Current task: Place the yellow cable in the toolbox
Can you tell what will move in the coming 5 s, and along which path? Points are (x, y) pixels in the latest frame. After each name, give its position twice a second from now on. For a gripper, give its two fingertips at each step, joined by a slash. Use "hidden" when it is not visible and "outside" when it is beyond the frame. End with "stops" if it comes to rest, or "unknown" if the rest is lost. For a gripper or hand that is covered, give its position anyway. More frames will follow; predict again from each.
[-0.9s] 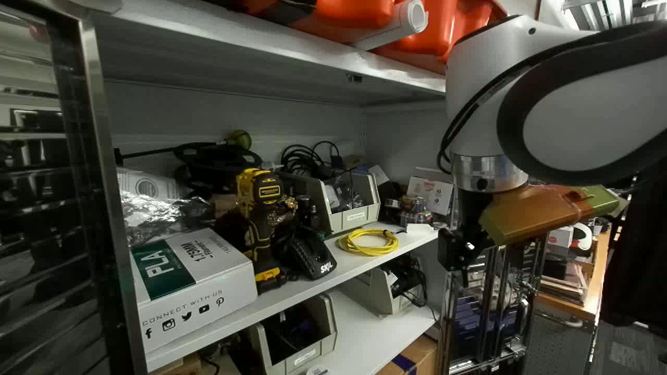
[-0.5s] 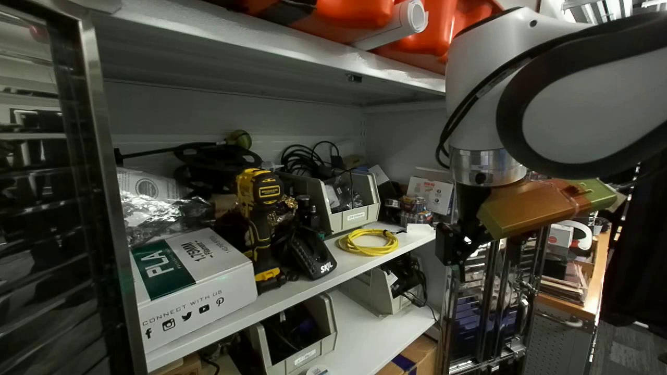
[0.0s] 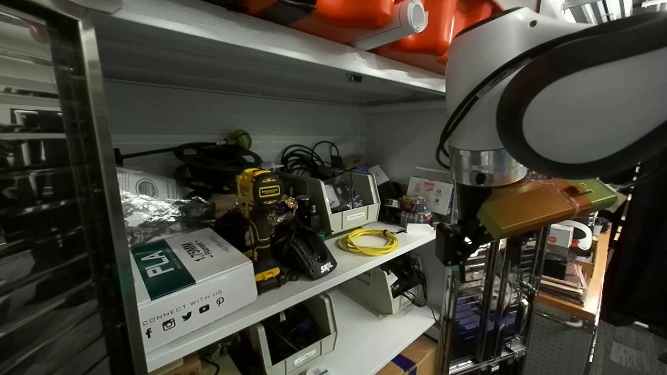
yellow coiled cable: (368, 242) (368, 242) (368, 242) (368, 242) (368, 242) (372, 244) (384, 252) (392, 244) (382, 198) (375, 160) (352, 161)
gripper: (510, 260)/(461, 277) (491, 255)/(445, 265) (451, 255)/(411, 250) (426, 244)/(393, 234) (410, 246)/(379, 236) (403, 252)/(381, 247) (415, 256)/(408, 255) (422, 242)/(416, 241) (411, 203)/(405, 201) (402, 168)/(397, 165) (373, 169)/(369, 166)

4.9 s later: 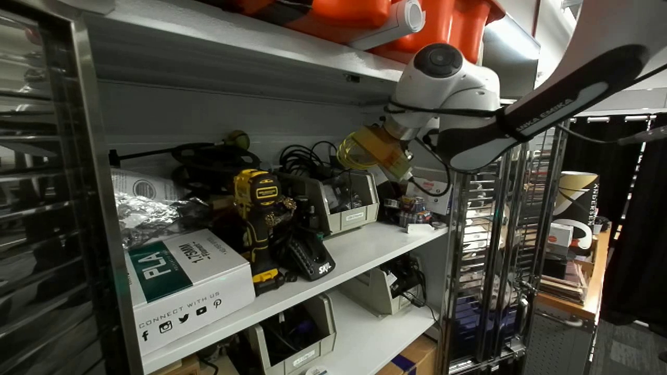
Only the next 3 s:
yellow coiled cable: (359, 153) (336, 181) (339, 191) stops
gripper: (383, 160)/(380, 157) (352, 193)/(349, 190) (350, 194)/(345, 190) (364, 185)/(342, 173) (406, 207)/(372, 197) (462, 238)/(417, 237) (554, 237)/(503, 251)

